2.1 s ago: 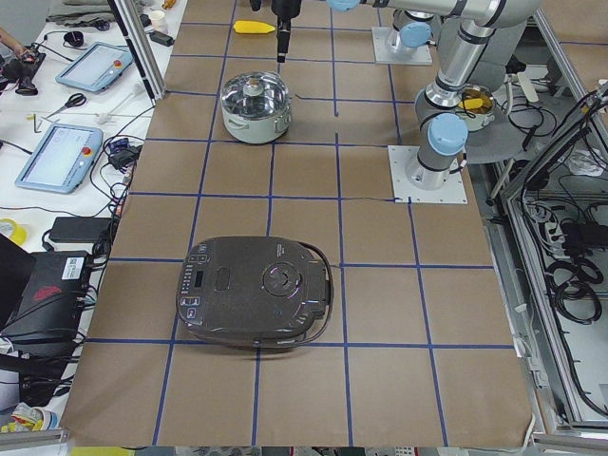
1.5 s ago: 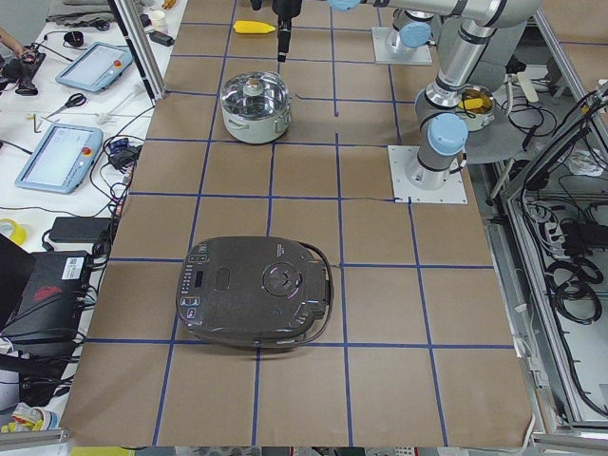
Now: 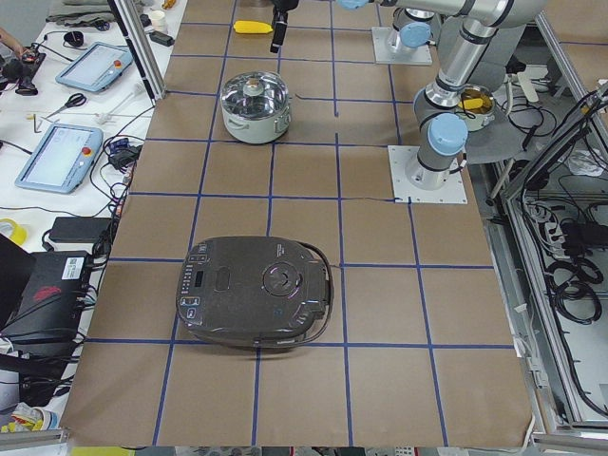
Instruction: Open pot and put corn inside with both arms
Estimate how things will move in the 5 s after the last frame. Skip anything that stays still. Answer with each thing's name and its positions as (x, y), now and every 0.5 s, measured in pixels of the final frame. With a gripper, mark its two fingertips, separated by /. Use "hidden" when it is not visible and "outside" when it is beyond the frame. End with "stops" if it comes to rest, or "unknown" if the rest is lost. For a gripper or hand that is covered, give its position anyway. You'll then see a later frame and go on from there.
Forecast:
right gripper: (274, 52)/(278, 44) (267, 70)/(270, 60) (265, 76)/(268, 66) (267, 74)/(270, 64) (268, 73)/(272, 62) (266, 72)/(269, 62) (261, 72)/(264, 62) (256, 72)/(258, 63) (254, 77)/(255, 68) (254, 86)/(254, 78) (253, 92)/(253, 84)

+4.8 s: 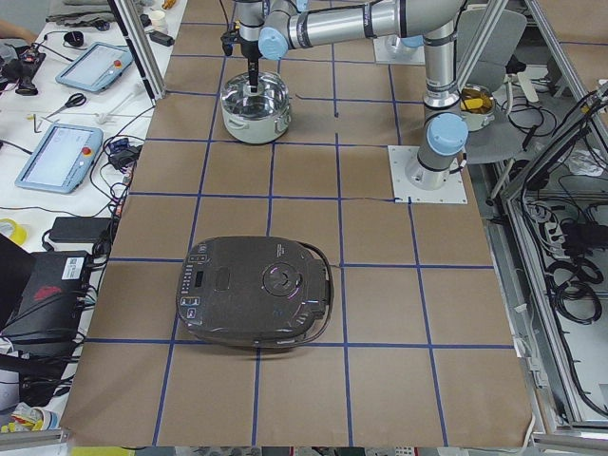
glass pot lid: (255, 93) (254, 92) (253, 91) (253, 108) (253, 129) (254, 151) (258, 169) (264, 185) (268, 197) stops
yellow corn cob: (254, 28) (254, 28) (254, 28) (254, 28) (254, 28) (254, 28) (253, 27) (253, 26) (250, 24) (240, 18) (246, 50)
left gripper: outside outside outside outside outside (252, 20)/(252, 14) (251, 23)/(251, 17) (251, 27)/(251, 22) (248, 29)/(248, 23) (238, 24)/(237, 18) (245, 55)/(245, 49)
right gripper: (254, 92)/(254, 85) (252, 90)/(252, 83) (251, 89)/(251, 82) (251, 106)/(251, 99) (251, 128)/(251, 121) (251, 151)/(252, 143) (255, 169)/(256, 161) (260, 185)/(261, 177) (264, 196)/(264, 187) (261, 192)/(262, 182) (269, 170)/(269, 159)

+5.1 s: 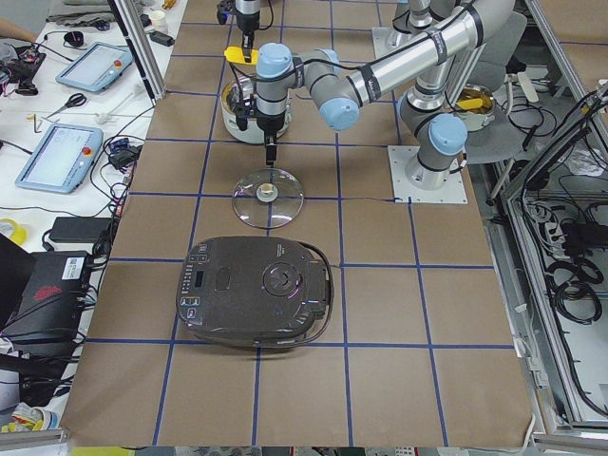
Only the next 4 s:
yellow corn cob: (247, 56) hidden hidden (255, 108) stops
left gripper: (247, 62)/(247, 55) (249, 84)/(249, 78) (250, 105)/(250, 98) (243, 101)/(243, 92) outside outside outside outside outside
right gripper: (271, 166)/(271, 155) (271, 158)/(271, 146) (271, 149)/(272, 138) (273, 141)/(274, 129) (279, 114)/(281, 103) (286, 87)/(289, 76) (289, 66)/(293, 55) (283, 65)/(285, 53) (279, 64)/(280, 52)

